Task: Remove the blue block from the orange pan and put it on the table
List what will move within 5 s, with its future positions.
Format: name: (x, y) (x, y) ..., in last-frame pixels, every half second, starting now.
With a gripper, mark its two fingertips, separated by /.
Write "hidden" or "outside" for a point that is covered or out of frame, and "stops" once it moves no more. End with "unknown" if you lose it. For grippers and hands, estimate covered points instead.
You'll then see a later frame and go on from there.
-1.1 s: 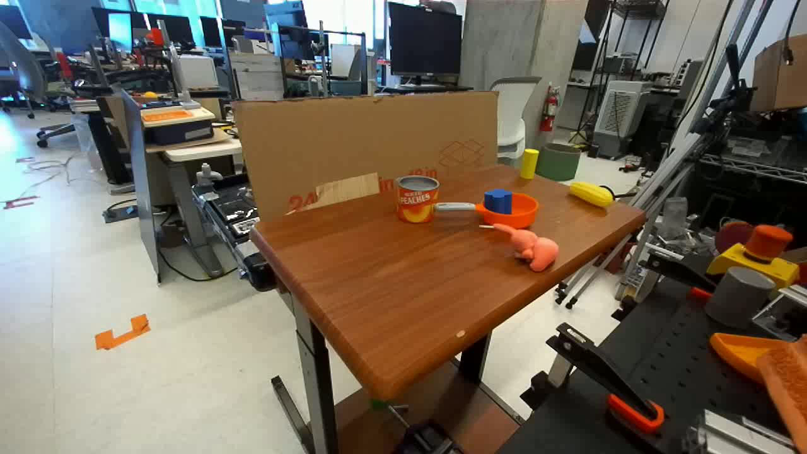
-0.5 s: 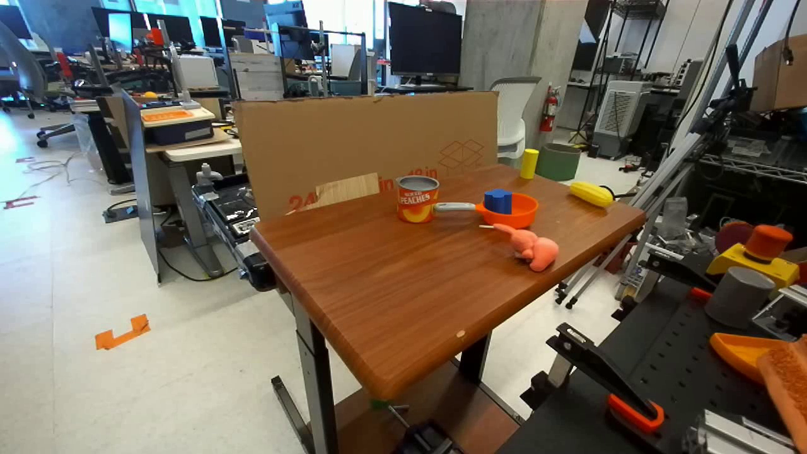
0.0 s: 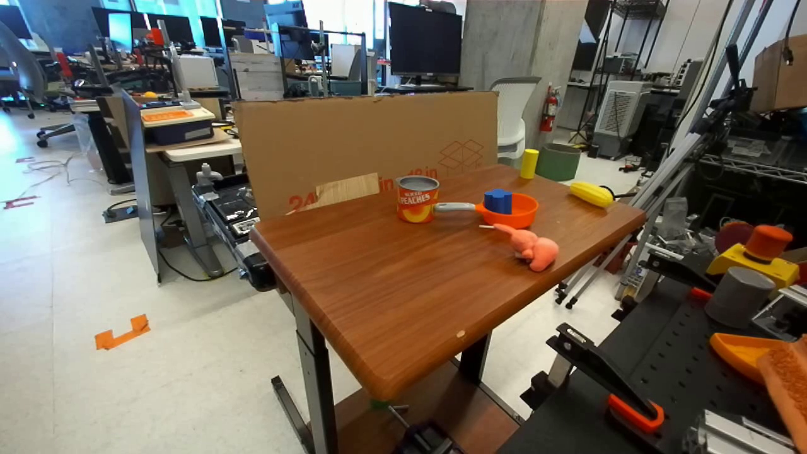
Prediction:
blue block: (498, 204) (498, 204) (498, 204) (498, 204) (498, 204) (496, 203) (494, 202) (491, 201) (501, 192) (504, 120) (505, 89)
gripper: outside outside (608, 70)/(578, 69) (558, 124)/(525, 127) (535, 157)/(501, 161) (531, 183)/(497, 190) (515, 202)/(488, 209) (499, 203)/(484, 208) (510, 195)/(492, 200) (518, 131)/(498, 133) (530, 37)/(508, 33)

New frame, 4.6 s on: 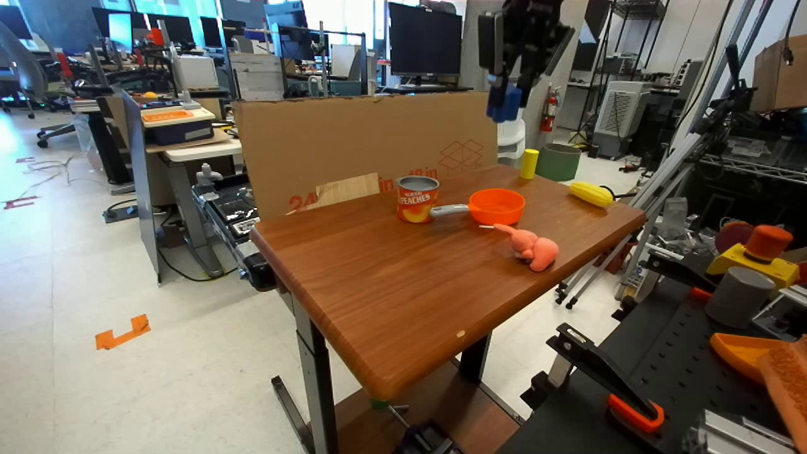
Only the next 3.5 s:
blue block: (504, 103) (505, 85) (506, 67) (493, 116) (488, 149) (485, 170) stops
gripper: (517, 108)/(496, 108) (532, 32)/(510, 28) (518, 70)/(498, 68) (500, 123)/(481, 122) (501, 155)/(483, 156) (495, 173)/(477, 175) (495, 164)/(464, 167) (502, 144)/(462, 146)

